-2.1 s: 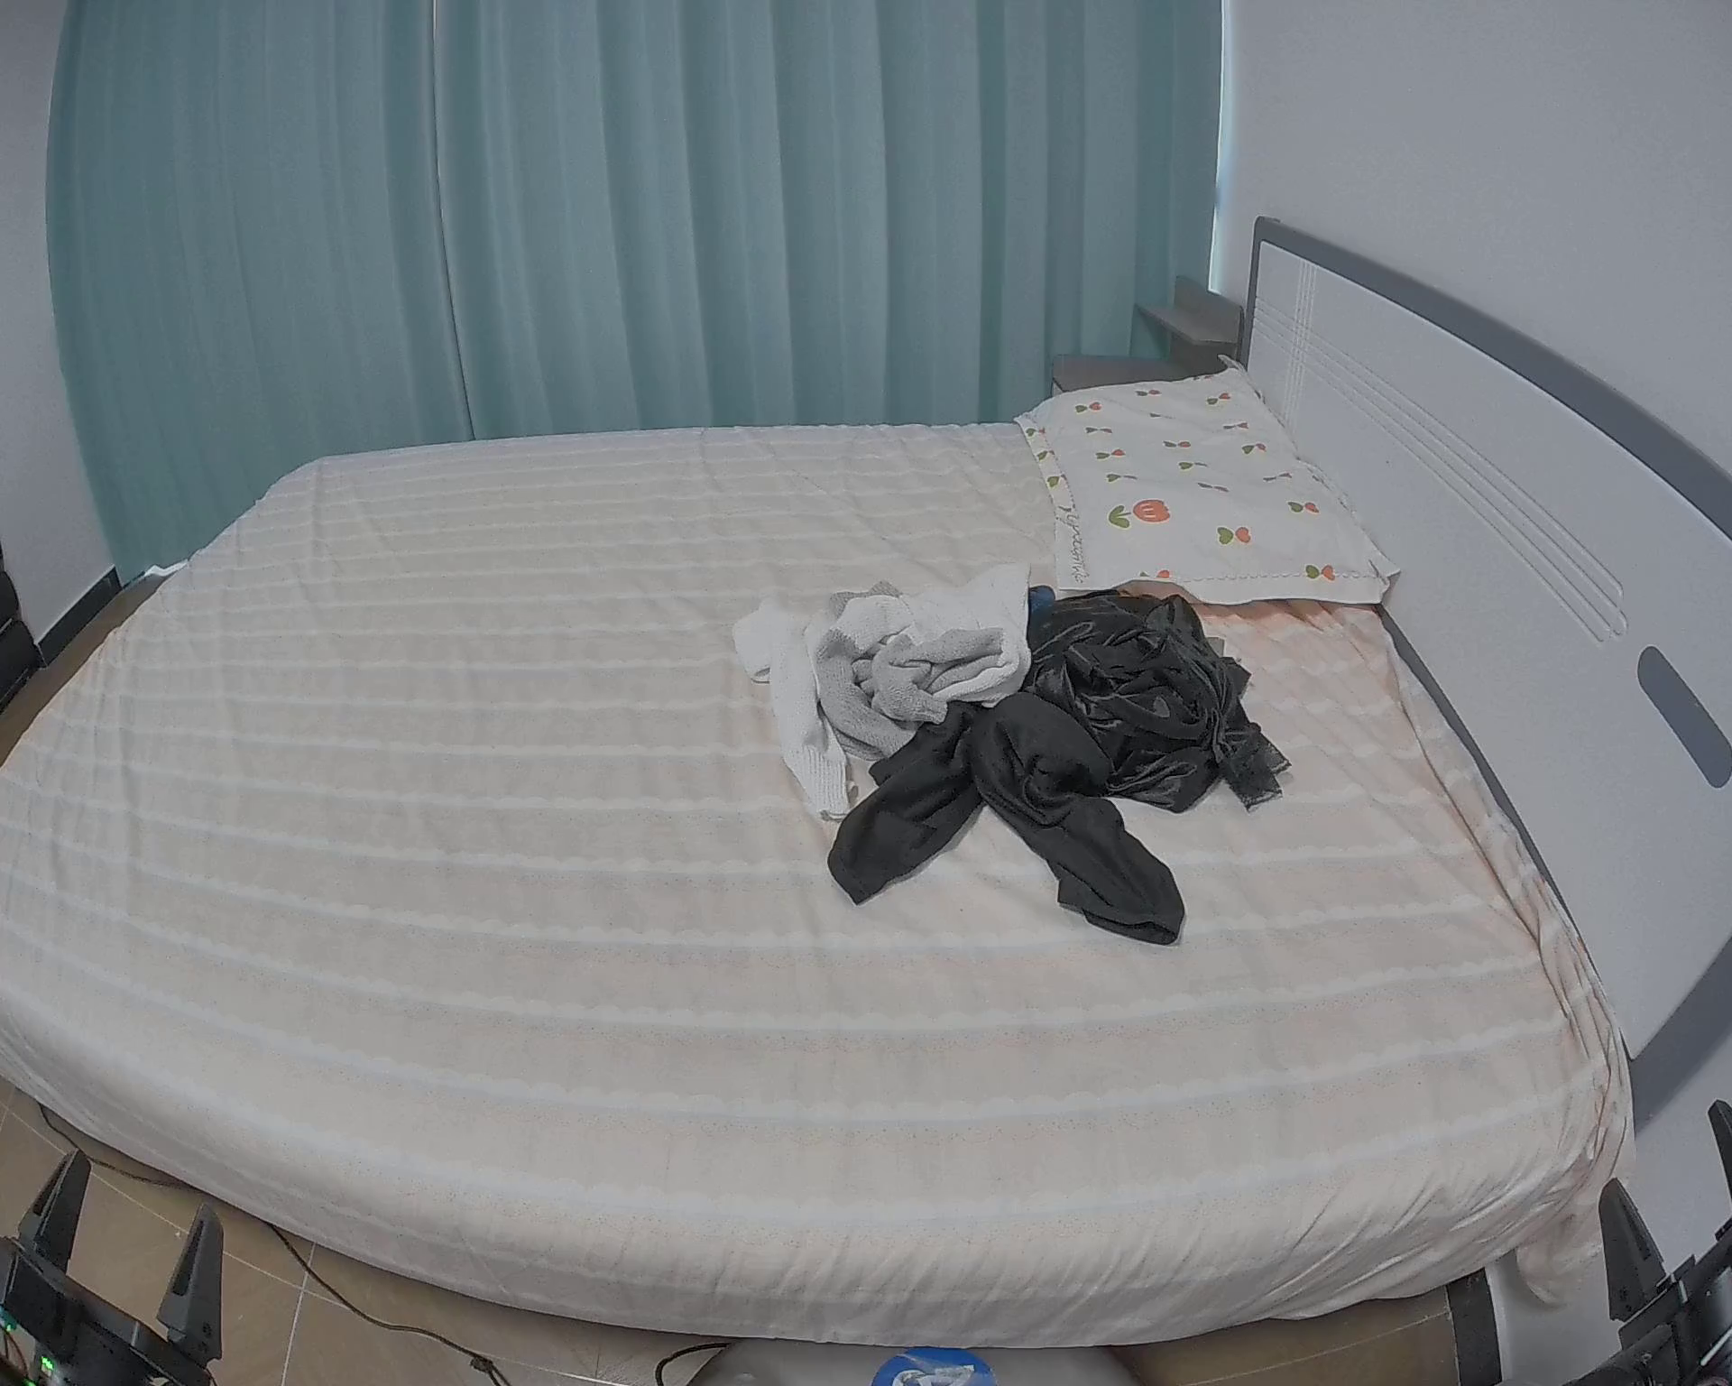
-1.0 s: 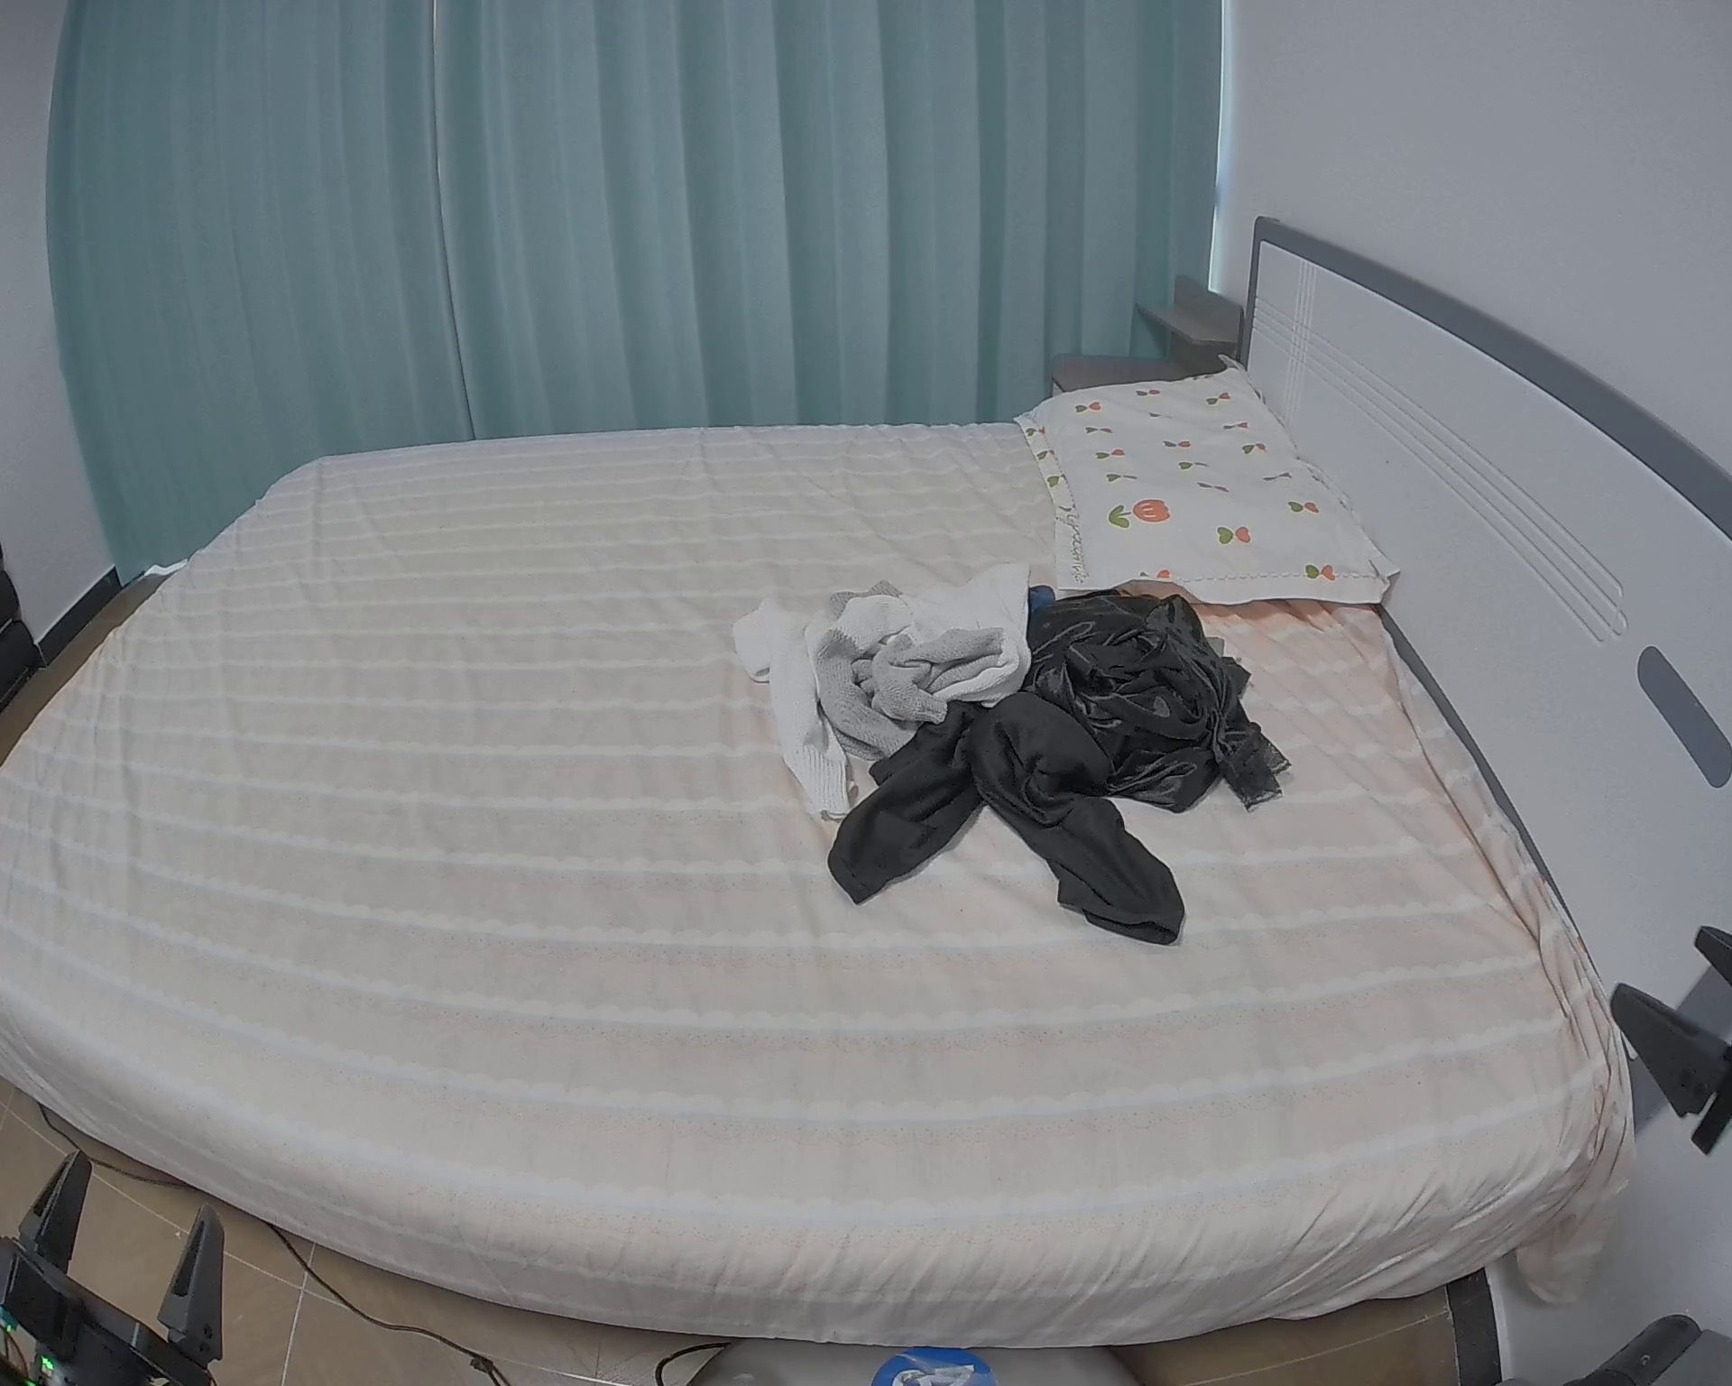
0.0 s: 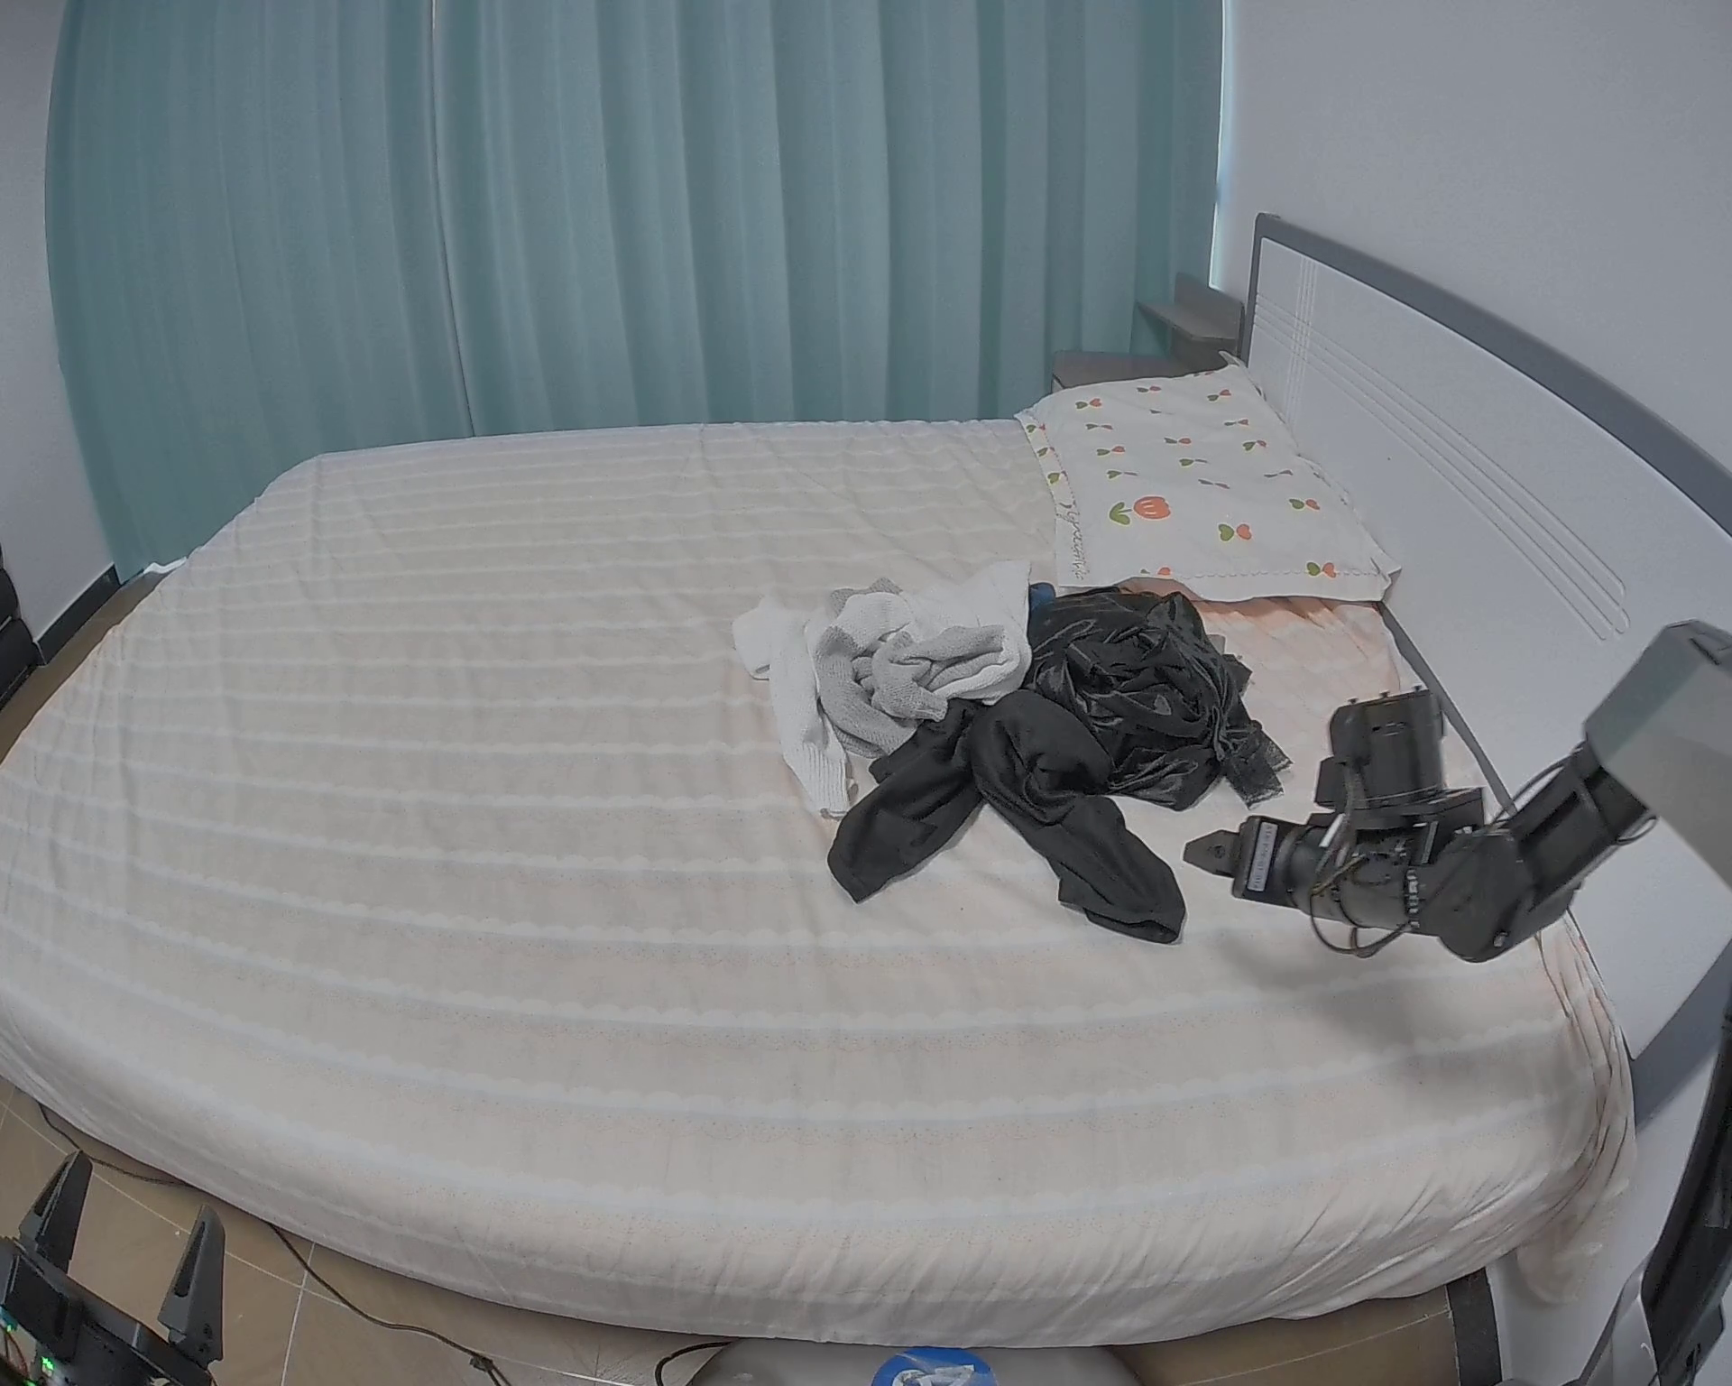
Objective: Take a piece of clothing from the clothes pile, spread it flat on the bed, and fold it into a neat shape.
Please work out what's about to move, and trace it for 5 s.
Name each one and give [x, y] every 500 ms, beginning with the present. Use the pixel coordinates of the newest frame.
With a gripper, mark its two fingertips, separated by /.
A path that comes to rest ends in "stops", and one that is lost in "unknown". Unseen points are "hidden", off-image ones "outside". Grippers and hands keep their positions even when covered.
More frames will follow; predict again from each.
robot's left gripper: [86, 1158]/[210, 1212] [86, 1158]/[210, 1212] [87, 1158]/[210, 1212] [63, 1134]/[185, 1188] [52, 952]/[166, 994] [273, 849]/[401, 848] [593, 809]/[714, 771] [779, 851]/[886, 808] [819, 880]/[917, 833] [839, 891]/[937, 845] [870, 871]/[883, 865]
robot's right gripper: [1184, 846]/[1289, 871] [1104, 871]/[1202, 898] [1119, 880]/[1140, 886] [1146, 910]/[1152, 912] [1151, 887]/[1157, 889] [1156, 875]/[1162, 878] [1160, 882]/[1166, 884] [1174, 905]/[1180, 908] [1174, 918]/[1180, 921] [1153, 931]/[1159, 934] [1149, 931]/[1155, 933]

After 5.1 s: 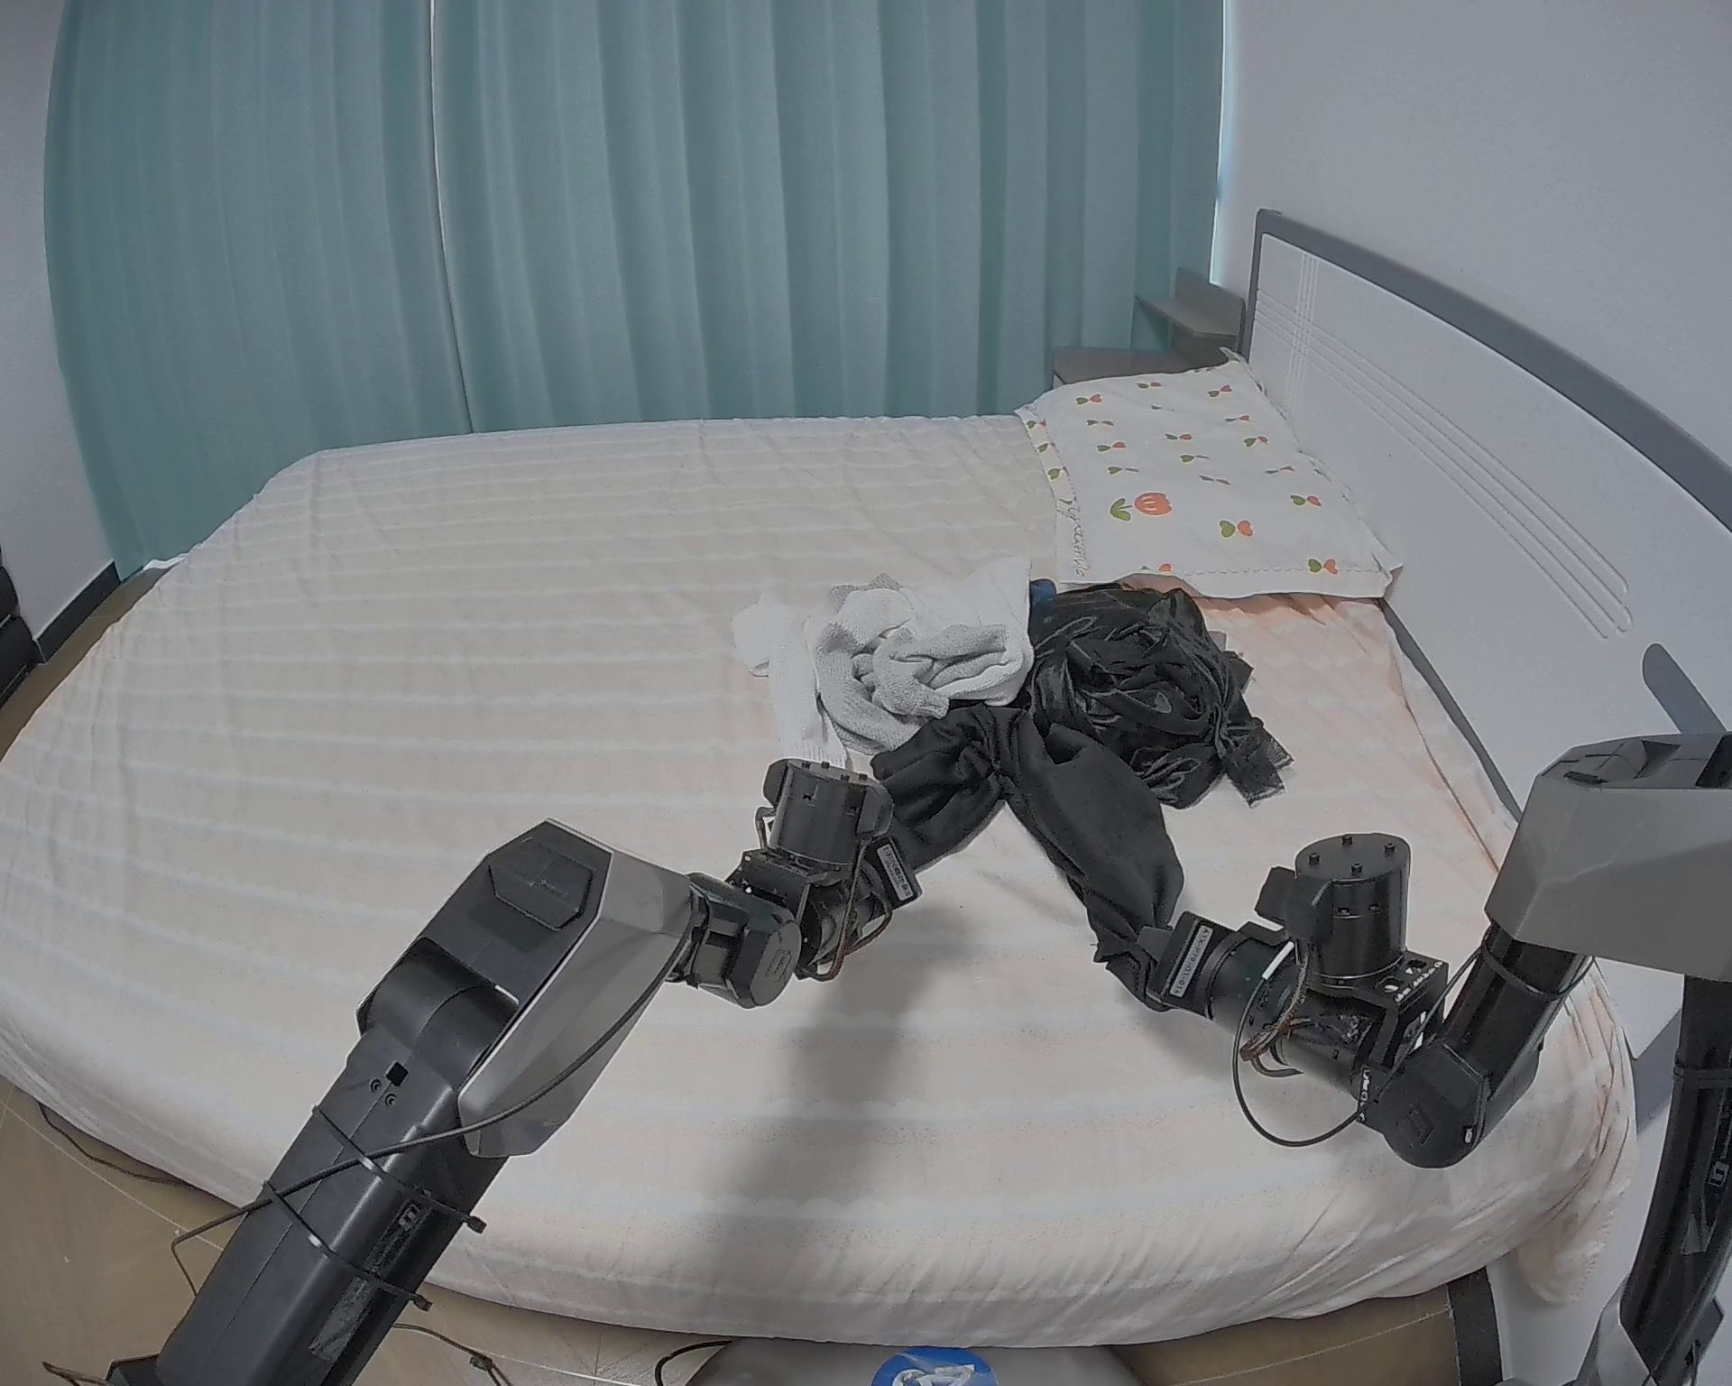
black T-shirt: [1036, 820] [1026, 807] [1008, 836] [991, 865] [978, 887] [984, 880] [1008, 868] [1032, 855] [1022, 867] [1016, 878] [1016, 889]
robot's left gripper: [868, 879]/[875, 876] [823, 860]/[830, 855] [738, 613]/[745, 606] [698, 794]/[707, 788] [698, 831]/[707, 825] [690, 826]/[699, 820] [647, 777]/[655, 771] [614, 760]/[622, 754] [589, 755]/[597, 749] stops
robot's right gripper: [1149, 927]/[1155, 929] [1157, 844]/[1162, 847] [1216, 563]/[1221, 568] [1146, 637]/[1151, 641] [1122, 696]/[1128, 700] [1123, 685]/[1128, 689] [1118, 631]/[1124, 635] [1120, 578]/[1125, 582] [1078, 583]/[1084, 587] [1061, 606]/[1067, 609] [1064, 612]/[1070, 615]

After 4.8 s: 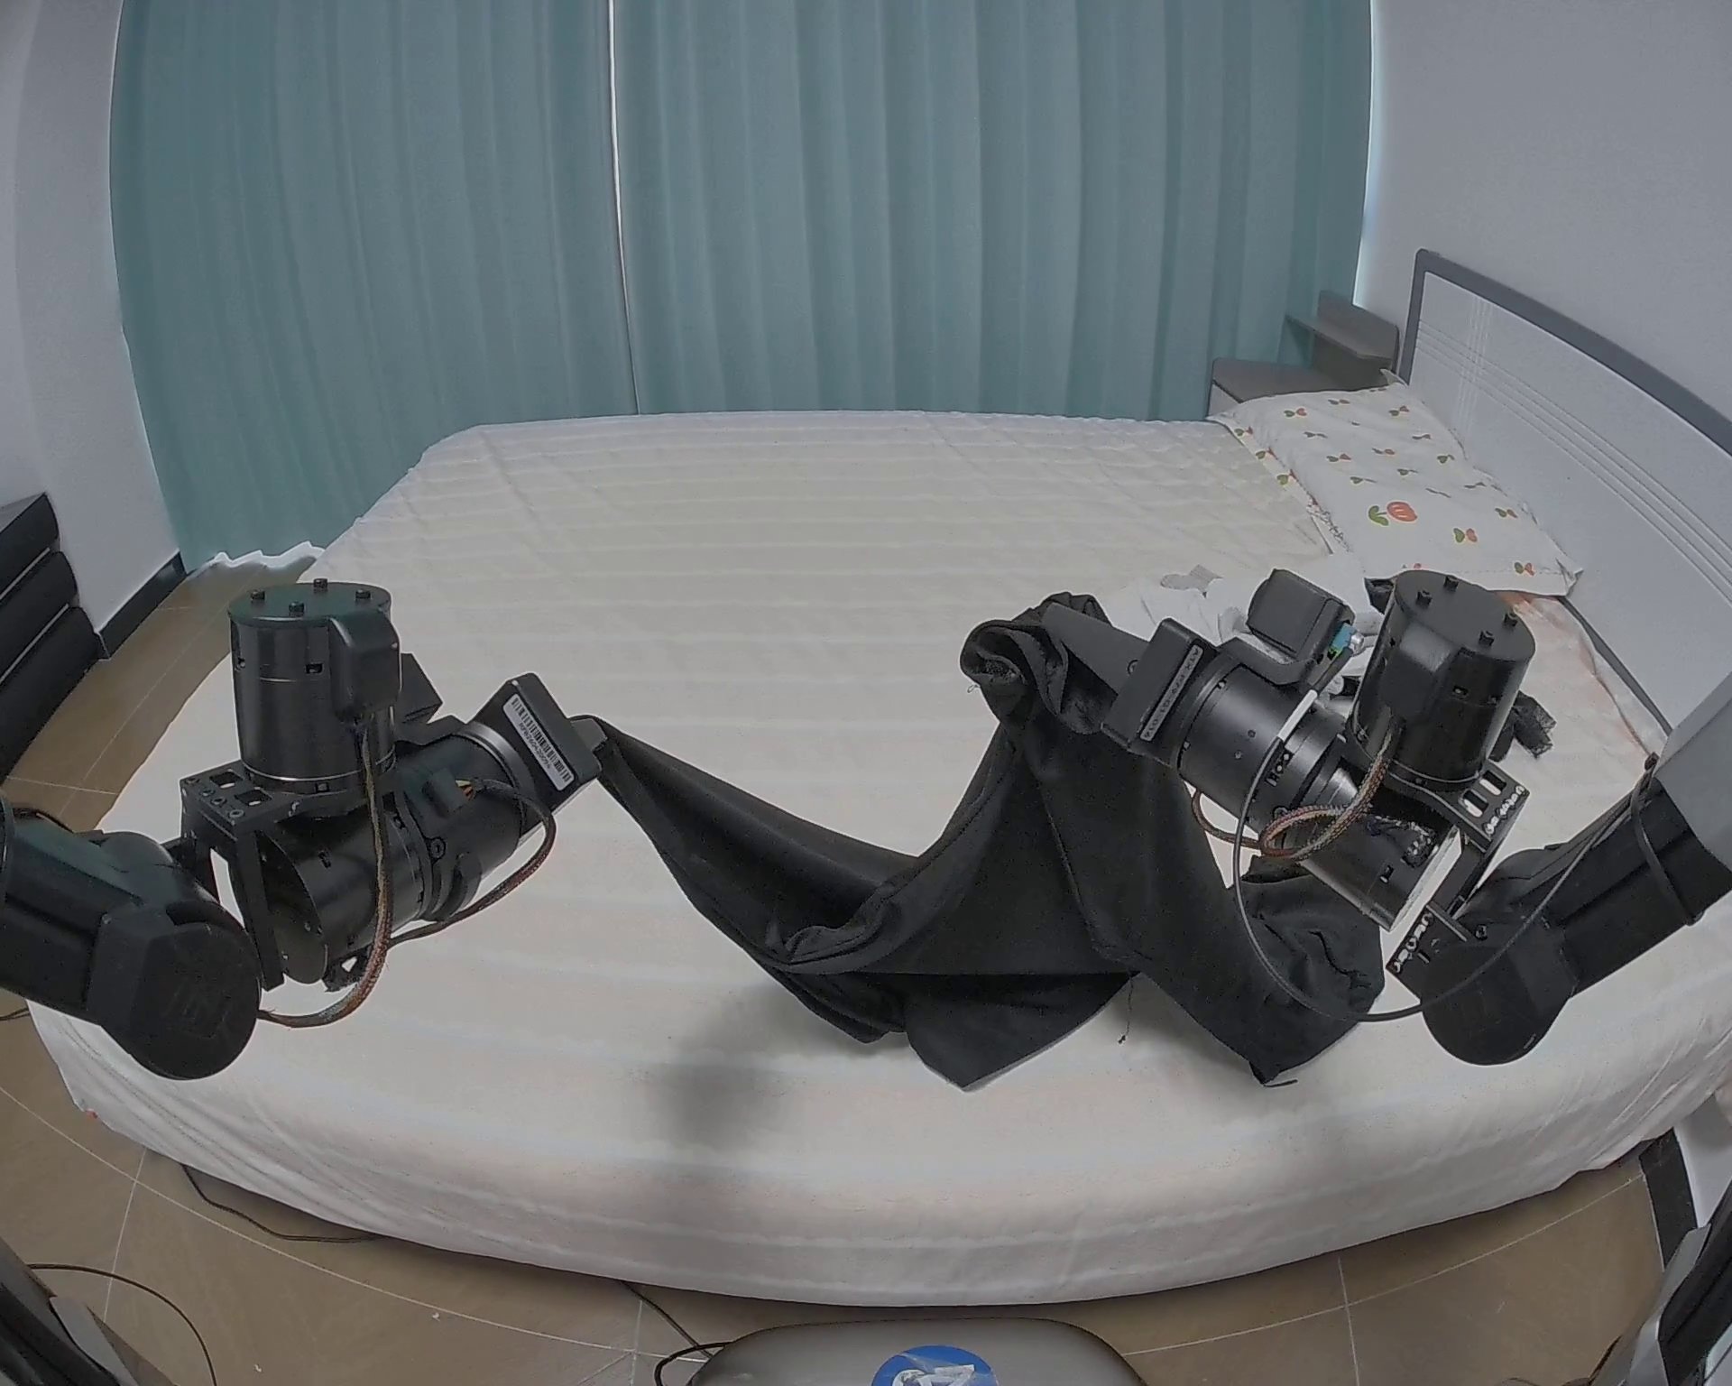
black T-shirt: [1015, 882] [1018, 899] [1020, 934] [1009, 842] [999, 750] [988, 658] [965, 743] [950, 826] [967, 897] [979, 959] [977, 987]
robot's left gripper: [589, 742]/[597, 735] [585, 753]/[593, 746] [591, 783]/[598, 777] [594, 810]/[602, 803] [533, 703]/[541, 695] [433, 480]/[440, 469] [512, 571]/[518, 562] [578, 576]/[584, 569] [627, 650]/[633, 644] [636, 675]/[664, 647] [592, 786]/[679, 712]
robot's right gripper: [1061, 607]/[1067, 611] [1075, 637]/[1081, 640] [1092, 693]/[1098, 696] [1160, 733]/[1166, 736] [1318, 474]/[1322, 481] [1407, 39]/[1411, 48] [1258, 298]/[1264, 305] [1217, 417]/[1222, 421] [1193, 531]/[1198, 535] [1198, 599]/[1206, 606] [1206, 703]/[1292, 745]

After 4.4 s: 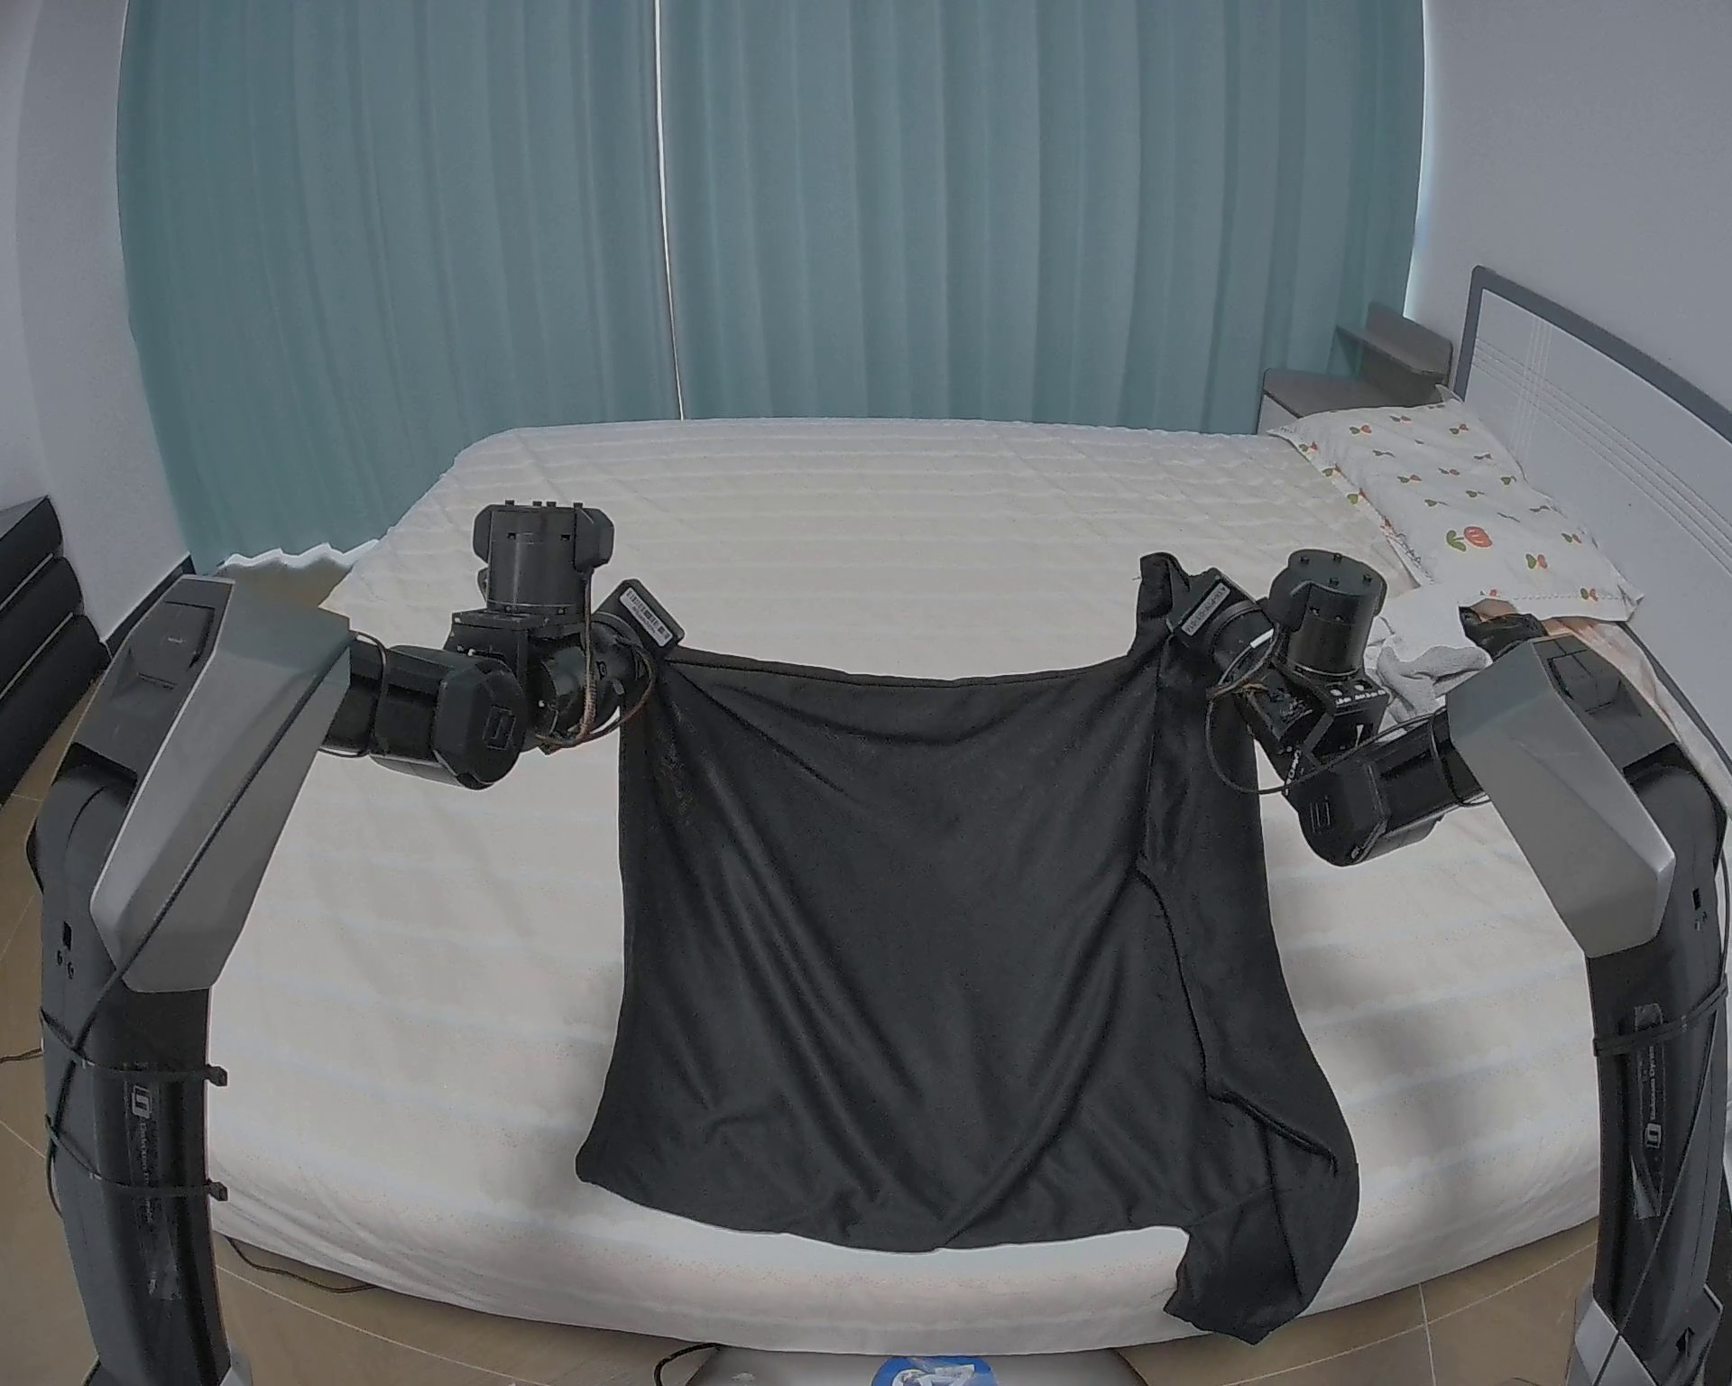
black T-shirt: [980, 953] [977, 981] [975, 1009] [974, 1021] [974, 1021] [978, 1019] [986, 1017] stops
robot's left gripper: [642, 656]/[652, 647] [596, 770]/[682, 695] [593, 874]/[683, 799] [612, 957]/[693, 867] [630, 959]/[710, 866] [627, 965]/[707, 873] [625, 972]/[704, 880] [625, 981]/[704, 891] [623, 988]/[702, 897] stops
robot's right gripper: [1205, 583]/[1210, 587] [1179, 692]/[1266, 733] [1204, 781]/[1291, 816] [1120, 826]/[1217, 852] [1109, 853]/[1179, 869] [1158, 843]/[1164, 844] [1273, 817]/[1278, 819] [1340, 794]/[1359, 805] [1318, 835]/[1390, 879] [1223, 944]/[1321, 958] [1287, 994]/[1297, 994]

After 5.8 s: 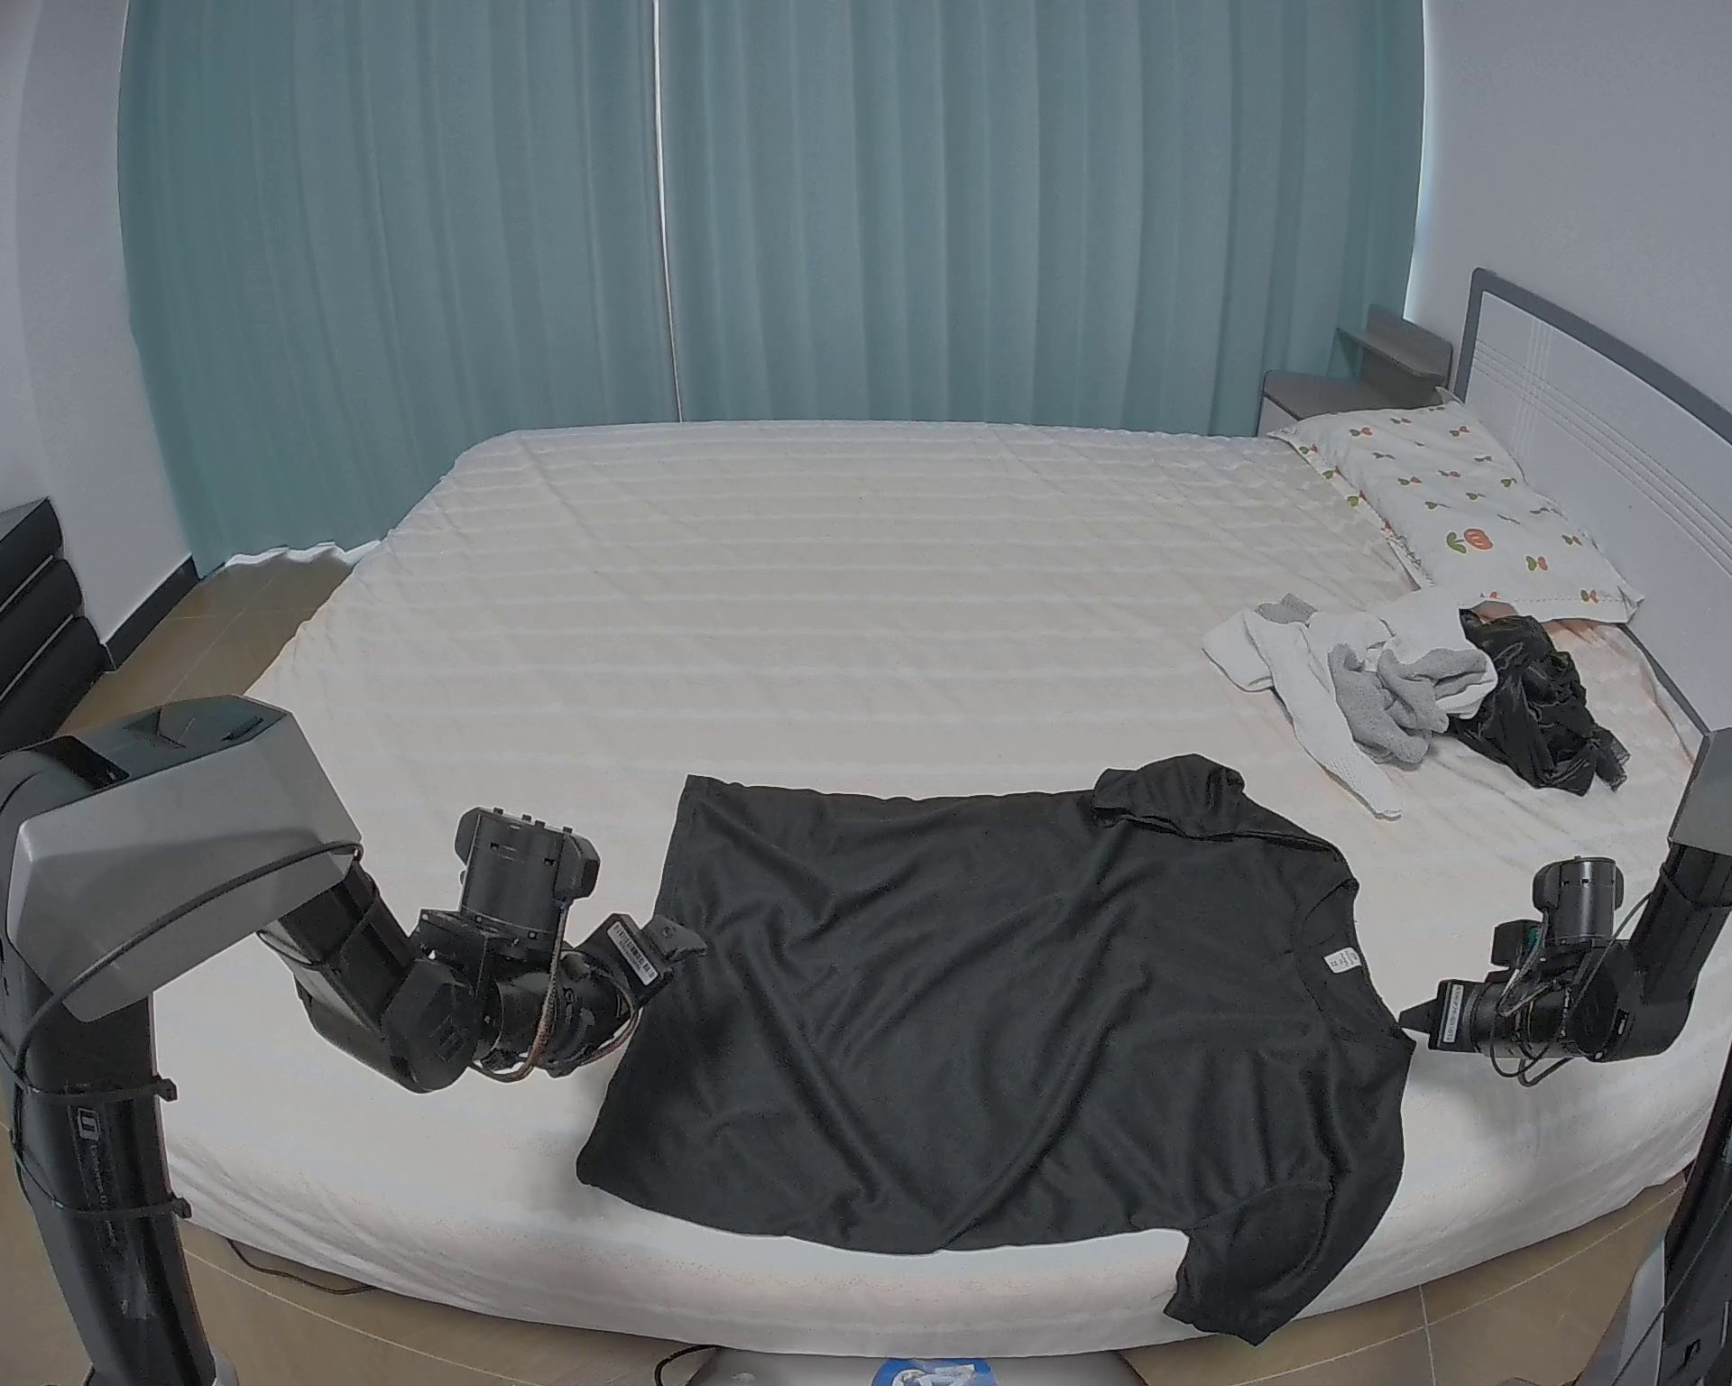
black T-shirt: [1012, 1018] [1012, 1018] [1012, 1018] [1007, 1021] [994, 1034] [974, 1056] stops
robot's left gripper: [610, 1032]/[699, 952] [585, 1114]/[695, 1068] [598, 1144]/[711, 1112] [591, 1194]/[598, 1193] [526, 1237]/[533, 1237] [485, 1234]/[571, 1218] [528, 1107]/[625, 1033] [570, 1082]/[649, 994] [573, 1103]/[652, 1017] stops
robot's right gripper: [1406, 1012]/[1464, 1019] [1417, 963]/[1490, 996] [1412, 973]/[1485, 1007] [1407, 978]/[1478, 1015] [1354, 962]/[1427, 1002] [1359, 864]/[1423, 924] [1275, 745]/[1329, 842] [1144, 735]/[1201, 824] [1115, 777]/[1172, 859] [1116, 744]/[1166, 824] [1149, 596]/[1182, 674]

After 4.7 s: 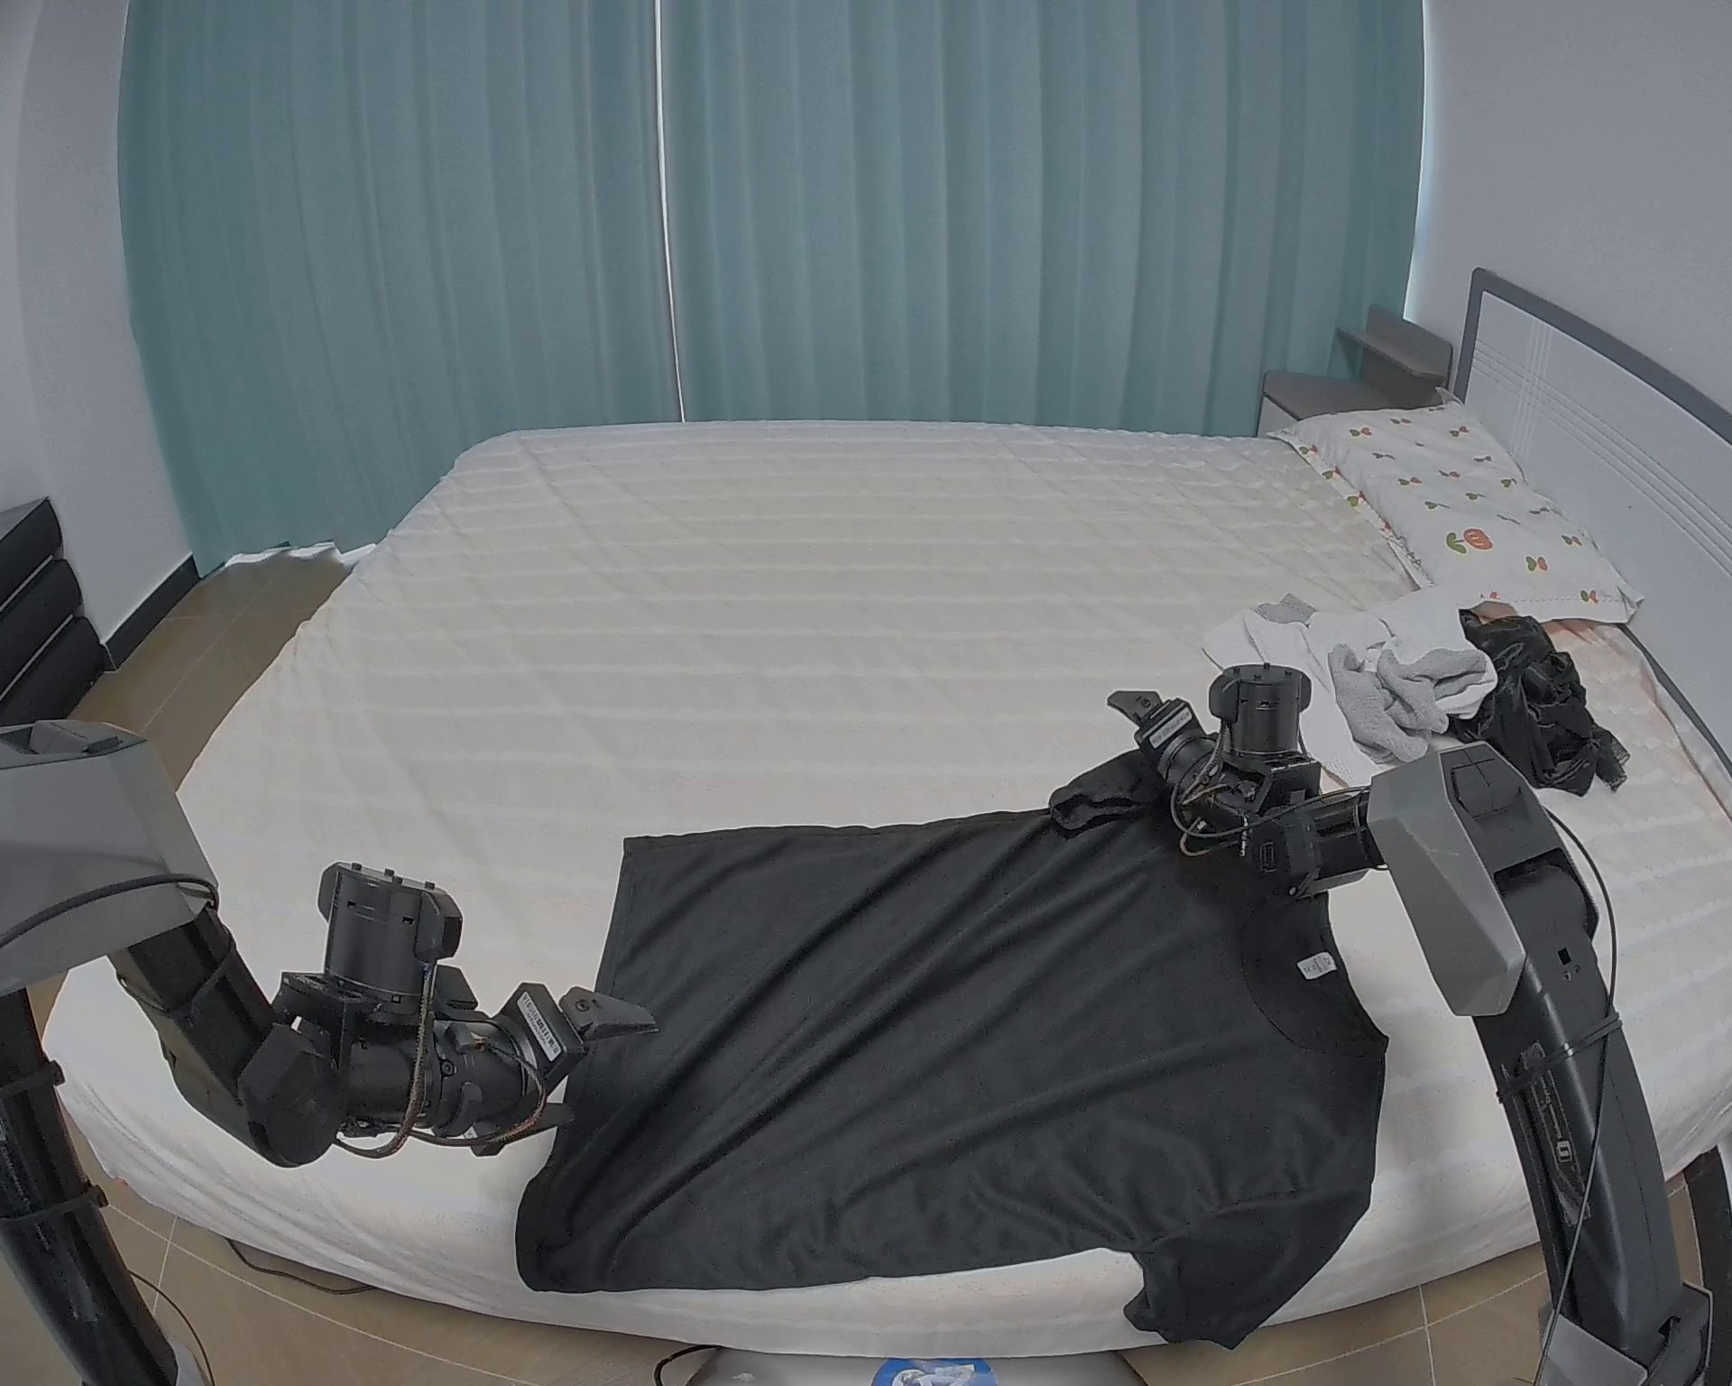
black T-shirt: [974, 1053] [974, 1053] [974, 1053] [974, 1053] [974, 1053] [973, 1052] [971, 1050] [952, 1043] [937, 1038] stops
robot's left gripper: [572, 1108]/[651, 1023] [571, 1109]/[650, 1023] [569, 1019]/[640, 922] [589, 874]/[669, 797] [599, 877]/[676, 812] [618, 872]/[694, 811] [630, 826]/[635, 823] [577, 796]/[581, 792] [544, 792]/[548, 788] [554, 796]/[557, 792] [560, 809]/[564, 805]
robot's right gripper: [1121, 685]/[1164, 765] [1173, 591]/[1209, 670] [1204, 697]/[1255, 770] [1230, 760]/[1290, 830] [1259, 782]/[1320, 851] [1257, 783]/[1318, 852] [1263, 781]/[1323, 851] [1269, 785]/[1329, 855] [1273, 798]/[1333, 867] [1286, 803]/[1346, 867] [1242, 810]/[1309, 856]

